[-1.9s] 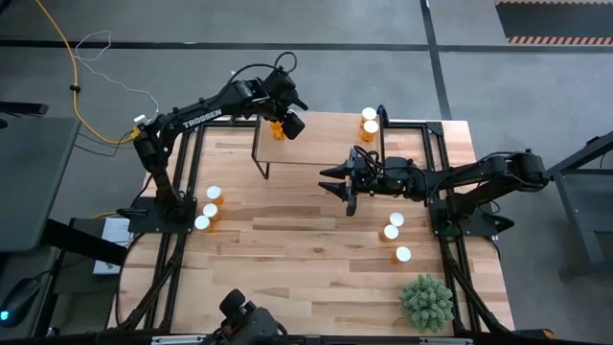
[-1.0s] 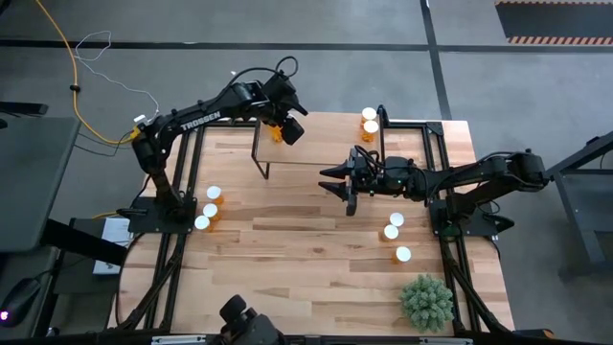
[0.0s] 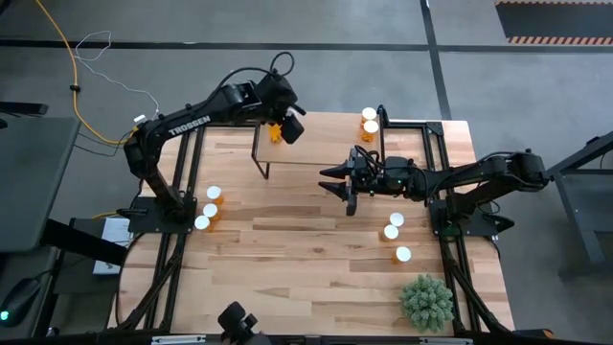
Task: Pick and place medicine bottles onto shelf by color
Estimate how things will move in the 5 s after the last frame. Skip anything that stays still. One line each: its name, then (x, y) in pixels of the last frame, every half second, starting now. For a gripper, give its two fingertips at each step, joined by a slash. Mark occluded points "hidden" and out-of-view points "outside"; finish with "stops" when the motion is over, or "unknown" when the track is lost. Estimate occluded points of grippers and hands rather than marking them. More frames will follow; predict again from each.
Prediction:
robot's left gripper: (288, 111)/(296, 120) (279, 110)/(287, 119) (280, 112)/(288, 121) (283, 120)/(291, 130) (271, 121)/(278, 130) (266, 122)/(275, 128) (268, 125)/(277, 131) (267, 122)/(276, 128) (271, 117)/(280, 124) (279, 113)/(286, 122) (285, 111)/(293, 120)

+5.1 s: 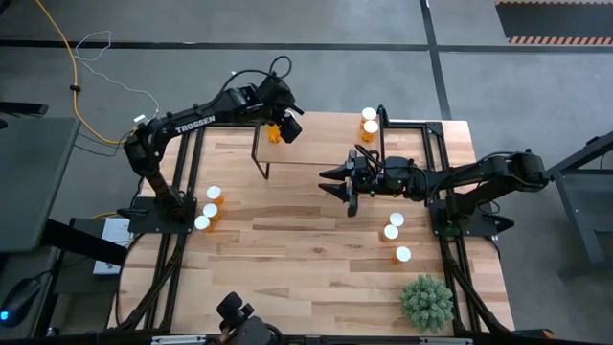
white bottle cap: hidden hidden hidden hidden (295, 172) (299, 172) hidden hidden hidden (263, 130) (264, 131)
robot's left gripper: (286, 112)/(294, 121) (284, 117)/(292, 127) (276, 122)/(284, 132) (284, 131)/(290, 143) (297, 161)/(298, 175) (305, 160)/(307, 174) (297, 150)/(298, 165) (270, 122)/(277, 133) (265, 129)/(273, 136) (257, 124)/(266, 132) (265, 128)/(273, 135)

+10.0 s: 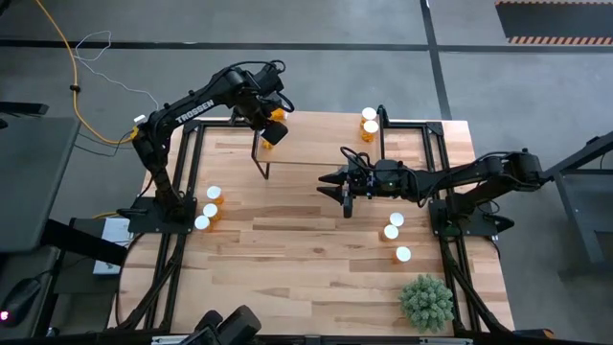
robot's left gripper: (266, 131)/(274, 138) (267, 129)/(276, 136) (269, 128)/(277, 136) (270, 130)/(278, 137) (268, 128)/(276, 135) (269, 130)/(277, 137) (267, 128)/(276, 137) (268, 127)/(277, 137) (273, 120)/(281, 129) (281, 113)/(288, 122) (278, 129)/(278, 130)

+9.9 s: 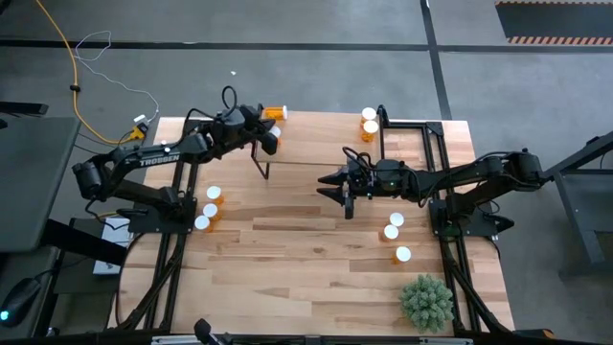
robot's left gripper: (276, 121)/(276, 121) (275, 123)/(275, 123) (279, 122)/(279, 122) (282, 130)/(282, 130) (281, 126)/(281, 126) (278, 125)/(278, 125) (278, 128)/(278, 128) (278, 129)/(278, 129) (278, 122)/(278, 122) (273, 92)/(274, 93) (276, 95)/(284, 104)

